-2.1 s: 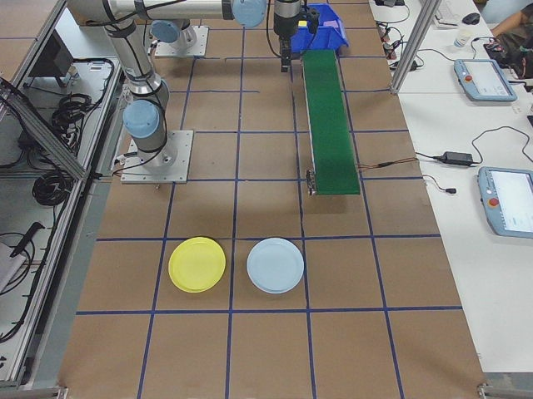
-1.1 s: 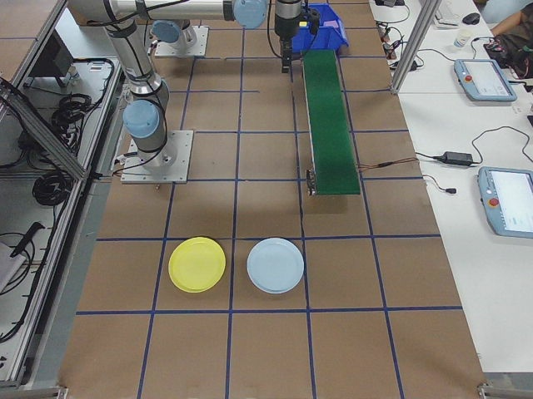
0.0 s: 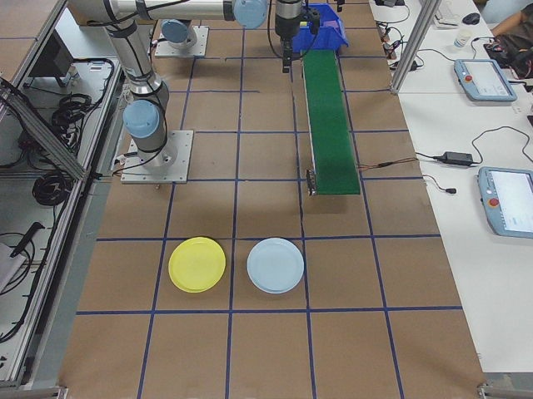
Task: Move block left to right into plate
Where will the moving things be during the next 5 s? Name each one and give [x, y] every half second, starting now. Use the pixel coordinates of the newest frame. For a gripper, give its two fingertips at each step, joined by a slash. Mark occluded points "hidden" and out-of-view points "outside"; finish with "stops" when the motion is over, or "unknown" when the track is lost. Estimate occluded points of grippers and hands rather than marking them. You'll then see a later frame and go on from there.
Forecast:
purple block: [331, 26] [331, 26] [331, 26] [330, 20] [329, 8] [326, 23] [322, 42] [319, 60] [320, 65] [321, 70] [322, 75]
robot's left gripper: [339, 4]/[342, 15] [338, 19]/[341, 29] [335, 31]/[338, 39] [335, 36]/[336, 39] [336, 13]/[337, 17] [331, 24]/[331, 27] [326, 55]/[324, 64] [325, 52]/[322, 63] [325, 22]/[324, 33] [314, 3]/[314, 12] [309, 14]/[300, 21]

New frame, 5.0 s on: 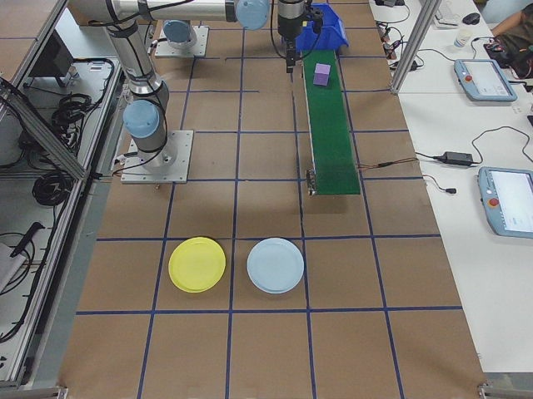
purple block: [321, 75] [322, 80] [323, 85] [324, 90] [325, 96] [326, 101] hidden hidden hidden hidden [330, 137]
yellow block: [301, 23] [301, 23] [301, 23] hidden hidden hidden [302, 22] [312, 23] [321, 24] [321, 37] [321, 50]
robot's left gripper: [309, 14]/[300, 21] [312, 20]/[299, 25] [311, 24]/[298, 29] [311, 26]/[300, 32] [309, 31]/[300, 36] [305, 33]/[301, 36] [309, 26]/[305, 31] [320, 12]/[318, 17] [327, 26]/[326, 32] [328, 49]/[327, 56] [327, 48]/[324, 60]
robot's right gripper: [288, 55]/[289, 72] [288, 55]/[290, 72] [288, 55]/[290, 72] [288, 55]/[290, 72] [301, 68]/[303, 87] [314, 93]/[314, 116] [332, 128]/[329, 152] [337, 138]/[332, 161] stops

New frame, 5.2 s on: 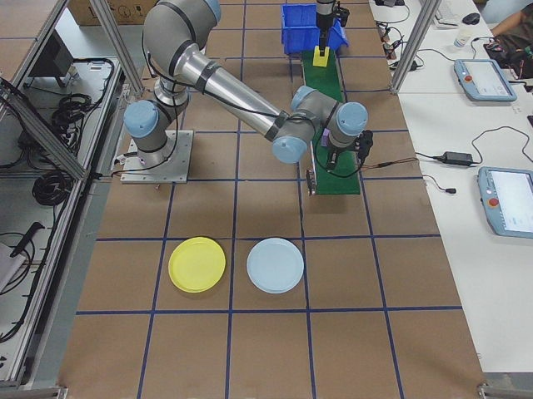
purple block: [330, 137] [331, 143] [332, 150] [333, 156] [334, 163] [336, 170] [328, 184] [311, 208] [293, 233] [282, 250] [280, 257]
yellow block: [321, 57] [321, 61] [322, 65] [323, 70] [323, 75] [324, 80] [325, 86] [326, 91] [327, 96] [328, 101] [328, 107]
robot's left gripper: [326, 47]/[324, 59] [320, 26]/[317, 38] outside outside stops
robot's right gripper: [335, 140]/[330, 163] [338, 142]/[333, 165] [340, 143]/[333, 165] [342, 145]/[335, 168] [342, 147]/[335, 170] [341, 160]/[338, 173] [337, 171]/[335, 177] [317, 182]/[317, 187] [298, 226]/[298, 233] [283, 242]/[283, 265] [282, 243]/[282, 270]

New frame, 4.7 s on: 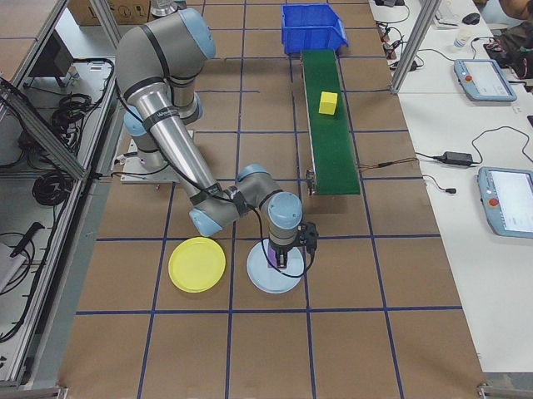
yellow block: [328, 103] [328, 110] [329, 116] [329, 123] [331, 129] [332, 135] [333, 142] [334, 148] [335, 156] [336, 163] [323, 179]
robot's right gripper: [281, 242]/[282, 268] [284, 239]/[284, 266] [318, 189]/[319, 213] [339, 152]/[336, 175] [345, 137]/[338, 159] [343, 139]/[338, 161] [347, 133]/[343, 156] [347, 135]/[343, 158] [343, 138]/[339, 161] [335, 161]/[334, 167] [331, 172]/[331, 177]

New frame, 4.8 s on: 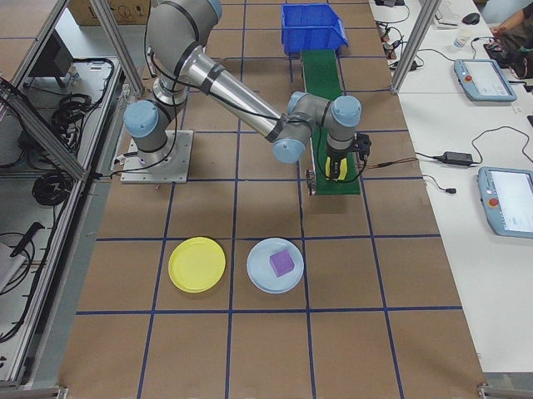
yellow block: [336, 168] [296, 200] [256, 232] [228, 251] [211, 258] [207, 258] stops
robot's right gripper: [333, 168]/[333, 174] [312, 194]/[313, 199] [256, 231]/[256, 237] [219, 251]/[217, 257] [210, 243]/[204, 266] [210, 244]/[202, 270] [249, 223]/[243, 247] [293, 151]/[290, 169] [293, 152]/[289, 169] [260, 192]/[254, 214] [252, 193]/[246, 215]

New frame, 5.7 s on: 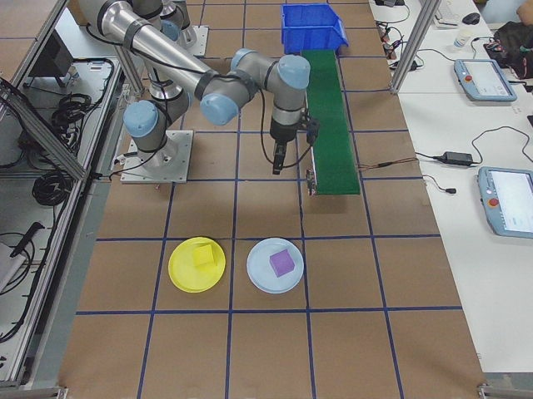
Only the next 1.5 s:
robot's right gripper: [280, 152]/[277, 171] [295, 83]/[293, 99] [293, 53]/[289, 70] [286, 53]/[283, 69]

